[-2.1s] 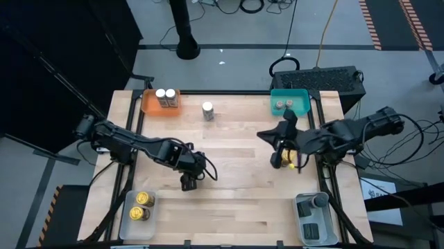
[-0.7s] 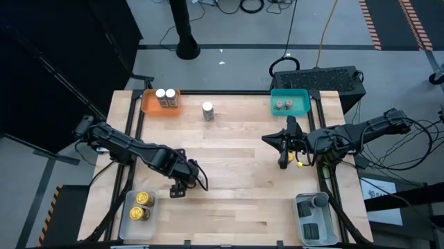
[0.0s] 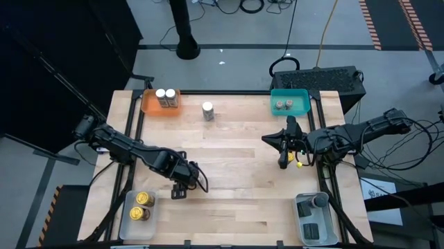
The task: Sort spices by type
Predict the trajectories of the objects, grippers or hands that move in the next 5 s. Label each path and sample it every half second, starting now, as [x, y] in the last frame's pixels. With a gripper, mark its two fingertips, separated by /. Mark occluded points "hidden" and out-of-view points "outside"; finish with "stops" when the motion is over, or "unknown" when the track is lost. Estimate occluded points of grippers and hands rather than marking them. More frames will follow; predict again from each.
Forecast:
orange spice jar with dark cap: hidden hidden [218, 173] [222, 179] [229, 190] hidden hidden hidden hidden hidden [219, 189]
robot's left gripper: [187, 173]/[187, 185] [184, 175]/[183, 186] [210, 170]/[208, 182] [227, 173]/[224, 185] [235, 177]/[232, 189] [224, 185]/[221, 195] [220, 183]/[217, 193] [221, 182]/[216, 195] [213, 174]/[209, 187] [205, 193]/[201, 206] [209, 200]/[204, 213]
robot's right gripper: [262, 138]/[262, 138] [262, 138]/[262, 138] [254, 164]/[254, 164] [249, 180]/[249, 180] [248, 194]/[249, 182] [258, 200]/[260, 190] [257, 198]/[259, 188] [257, 197]/[259, 187] [248, 188]/[250, 178] [228, 184]/[229, 173] [219, 193]/[218, 178]

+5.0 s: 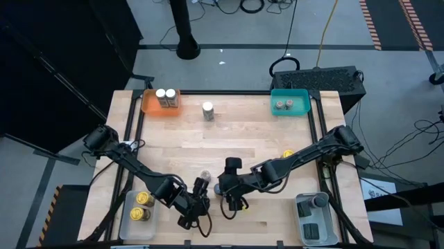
robot's left gripper: [209, 200]/[204, 213] [209, 198]/[204, 210] [208, 196]/[203, 209] [209, 196]/[205, 209] [223, 190]/[221, 204] [234, 184]/[234, 200] [237, 182]/[238, 197] stops
robot's right gripper: [219, 193]/[218, 178] [216, 195]/[216, 180] [216, 195]/[217, 181] [221, 195]/[221, 187] [278, 230]/[276, 219] [312, 227]/[311, 217] [322, 226]/[321, 215] [318, 231]/[318, 221] [316, 233]/[315, 223] [316, 232]/[316, 222] [318, 227]/[317, 217]

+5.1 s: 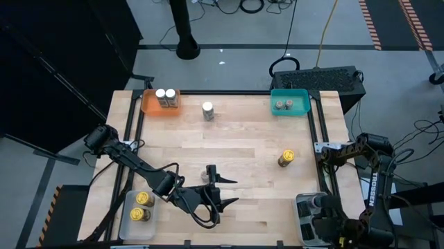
robot's left gripper: [237, 182]/[239, 198] [238, 177]/[240, 193] [239, 176]/[241, 191] [239, 175]/[241, 190] [240, 172]/[242, 188] [240, 172]/[242, 187] [240, 172]/[242, 187] [238, 174]/[240, 189] [237, 178]/[238, 193] [236, 179]/[237, 194] [233, 183]/[233, 198]
robot's right gripper: [318, 227]/[317, 216] [317, 219]/[315, 209] [322, 226]/[318, 215] [320, 227]/[316, 218] [317, 226]/[313, 215] [318, 224]/[313, 211] [298, 216]/[296, 202] [284, 205]/[286, 190] [273, 196]/[277, 182] [258, 195]/[262, 181] [243, 186]/[247, 173]

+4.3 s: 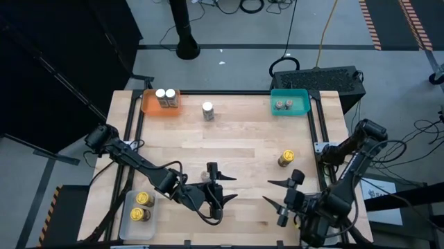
robot's left gripper: [236, 179]/[237, 194] [235, 181]/[236, 196] [229, 184]/[229, 199] [215, 175]/[217, 189] [209, 136]/[209, 149] [201, 99]/[206, 107] [202, 96]/[208, 104] [203, 99]/[211, 108] [204, 101]/[212, 111] [203, 103]/[211, 113] [202, 121]/[204, 134]
robot's right gripper: [263, 195]/[268, 181] [249, 189]/[254, 175] [235, 187]/[237, 173] [234, 178]/[237, 165] [241, 147]/[246, 134] [246, 132]/[252, 121] [246, 130]/[253, 119] [247, 130]/[253, 119] [248, 130]/[254, 119] [248, 130]/[254, 120] [251, 131]/[258, 120]

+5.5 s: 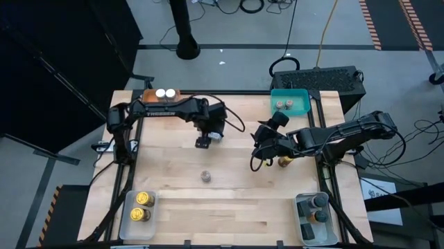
spice jar with white cap: [213, 134] [212, 135] [212, 136] [215, 136] [225, 148] [228, 151] [228, 151] [234, 148] [247, 163] stops
robot's left gripper: [212, 128]/[209, 141] [208, 125]/[206, 138] [208, 131]/[206, 141] [208, 130]/[206, 138] [220, 142]/[219, 152] [224, 144]/[222, 155] [224, 145]/[223, 157] [221, 139]/[219, 155] [214, 146]/[214, 165] [225, 156]/[225, 176] [230, 156]/[229, 176]
robot's right gripper: [251, 133]/[258, 122] [254, 133]/[260, 122] [253, 132]/[260, 122] [249, 138]/[255, 127] [235, 158]/[238, 145] [231, 157]/[234, 144] [229, 156]/[231, 148] [235, 156]/[237, 148] [249, 168]/[248, 157] stops

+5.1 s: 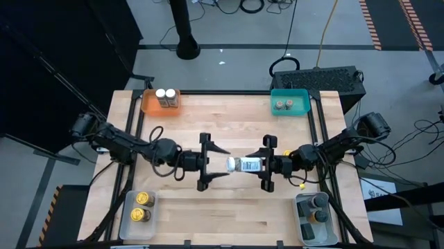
spice jar with white cap: [245, 164] [244, 164] [243, 163] [241, 156] [196, 109] [163, 101] [156, 98] [153, 98] [153, 100] stops
robot's left gripper: [231, 155]/[230, 175] [239, 153]/[238, 172] [239, 156]/[237, 172] [237, 149]/[238, 162] [192, 99]/[201, 106] [157, 81]/[167, 85] [145, 83]/[154, 85] [146, 88]/[155, 89] [146, 94]/[155, 95] [149, 95]/[158, 96] [148, 96]/[159, 97]
robot's right gripper: [246, 168]/[246, 158] [246, 168]/[246, 157] [244, 167]/[245, 156] [241, 160]/[244, 146] [250, 131]/[261, 117] [252, 131]/[263, 118] [251, 132]/[261, 119] stops

